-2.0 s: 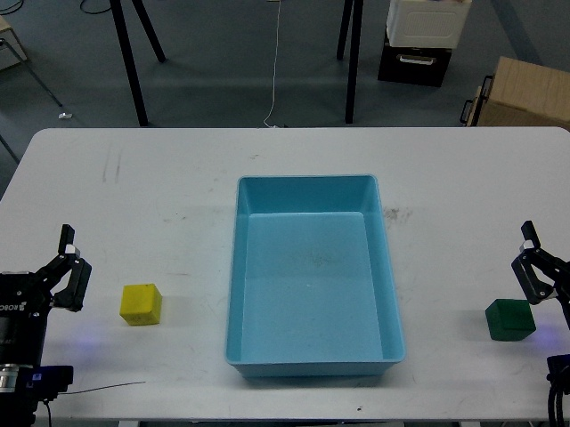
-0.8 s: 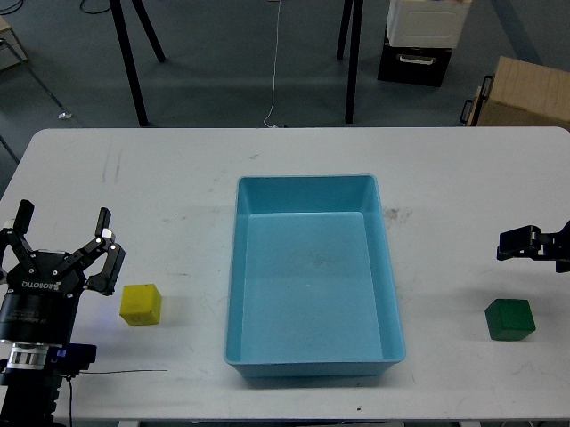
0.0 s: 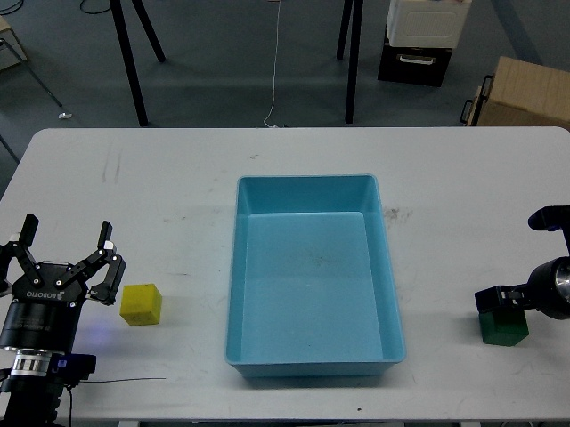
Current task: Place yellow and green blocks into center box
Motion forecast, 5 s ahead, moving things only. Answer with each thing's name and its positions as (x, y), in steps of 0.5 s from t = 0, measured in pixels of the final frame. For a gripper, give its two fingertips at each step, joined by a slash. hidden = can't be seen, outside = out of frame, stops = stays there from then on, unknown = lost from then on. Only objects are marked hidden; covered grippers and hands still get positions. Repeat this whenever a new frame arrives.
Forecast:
green block: (503, 325) (498, 325) (492, 326) (490, 333) (428, 262) (306, 250) (290, 290) (275, 296) stops
robot's left gripper: (43, 219)/(110, 227) (44, 222)/(111, 230) (64, 228)/(128, 237) (66, 233)/(130, 242) (66, 234)/(130, 242) (66, 230)/(130, 238) (67, 230)/(130, 238) (66, 224)/(129, 233) (52, 209)/(118, 218) outside/(72, 183) outside
robot's right gripper: (482, 307)/(535, 308) (474, 311)/(527, 312) (462, 320)/(511, 323) (478, 326)/(480, 327) (447, 276)/(447, 276) (294, 241)/(297, 242) (266, 263)/(315, 267) (307, 36)/(329, 97) outside/(558, 49) outside/(525, 191) outside/(542, 196)

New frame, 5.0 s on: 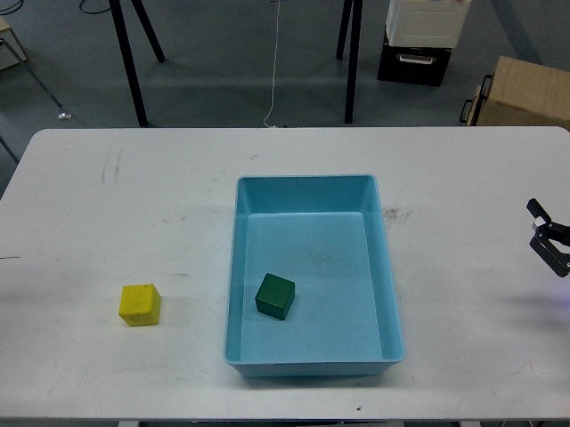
yellow block: (141, 304) (141, 304) (141, 304) (141, 304) (141, 304) (141, 304) (140, 304) (141, 296) (282, 193) (311, 284) (354, 313)
robot's left gripper: outside outside/(69, 20) (249, 192)/(205, 202) (184, 273)/(138, 262) (162, 276)/(117, 270) (165, 290)/(120, 285) (162, 304)/(120, 295) (136, 302)/(134, 301) (241, 170)/(241, 170) (323, 289)/(292, 269) (355, 287)/(312, 266)
robot's right gripper: outside/(542, 196) outside/(538, 197) outside/(533, 200) outside/(531, 203) outside/(526, 207) outside/(522, 210) stops

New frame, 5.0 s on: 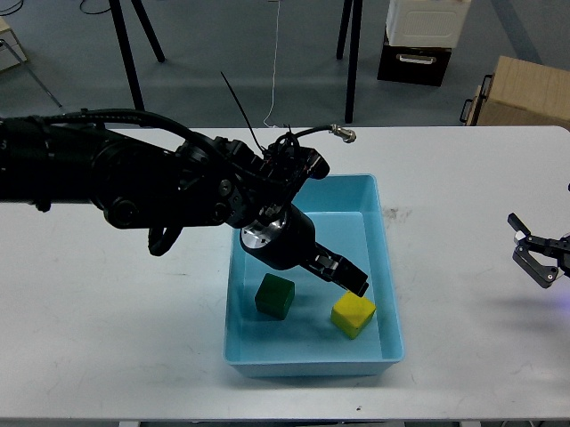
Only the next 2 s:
robot's left gripper: (353, 289)/(312, 268) (369, 18)/(342, 65) outside/(83, 21) (0, 207)/(79, 214) (76, 245)/(145, 254)
robot's right gripper: outside/(521, 211) (564, 168)/(507, 205) (561, 158)/(502, 188) outside/(514, 237) outside/(520, 250)

